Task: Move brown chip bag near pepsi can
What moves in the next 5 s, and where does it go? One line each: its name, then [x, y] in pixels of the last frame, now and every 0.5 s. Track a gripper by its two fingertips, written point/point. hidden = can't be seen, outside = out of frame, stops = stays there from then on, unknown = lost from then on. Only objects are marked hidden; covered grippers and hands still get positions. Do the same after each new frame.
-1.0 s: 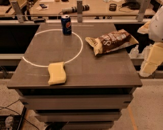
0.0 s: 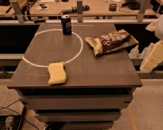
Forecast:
brown chip bag: [112, 42] [112, 42] [112, 42] [112, 42] [112, 42] [112, 42] [112, 42] [112, 42] [111, 40] [112, 36] [112, 30]
robot gripper: [144, 71]/[142, 67] [142, 60]/[143, 53] [140, 51]/[142, 46] [136, 44]/[138, 40] [130, 40]/[131, 36] [123, 40]/[121, 37] [119, 44]/[117, 39] [116, 46]/[115, 40] [117, 45]/[117, 40] [124, 33]/[123, 30] [125, 24]/[124, 21]

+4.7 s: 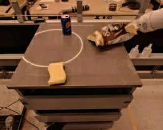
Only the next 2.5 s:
brown chip bag: [112, 34] [111, 28] [108, 24] [103, 22] [99, 22] [95, 21]
robot gripper: [126, 30]/[126, 27] [124, 22]/[124, 19] [119, 16]/[119, 13] [114, 13]/[114, 11] [109, 12]/[109, 9] [104, 11]/[104, 8]

